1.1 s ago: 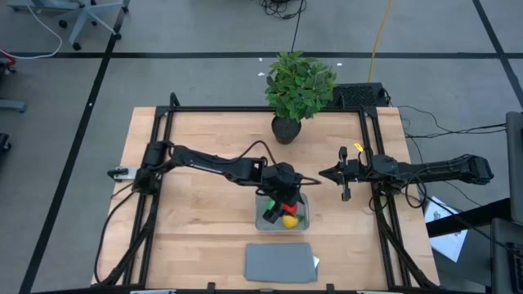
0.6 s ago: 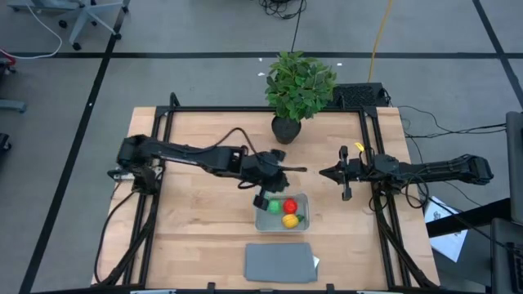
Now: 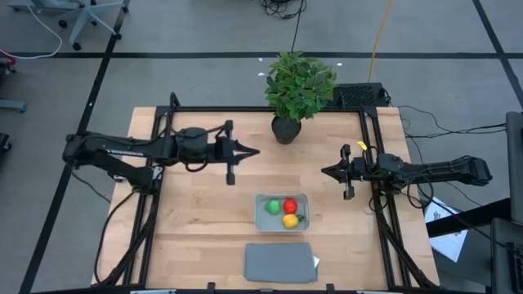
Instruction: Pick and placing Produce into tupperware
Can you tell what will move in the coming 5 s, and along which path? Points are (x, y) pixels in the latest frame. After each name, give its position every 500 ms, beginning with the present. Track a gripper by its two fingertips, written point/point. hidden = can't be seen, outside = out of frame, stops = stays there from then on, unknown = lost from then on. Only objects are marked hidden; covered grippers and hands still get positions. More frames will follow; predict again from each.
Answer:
robot's left gripper: (261, 152)/(261, 152) (226, 145)/(226, 145) (211, 162)/(211, 162) (210, 161)/(210, 161) stops

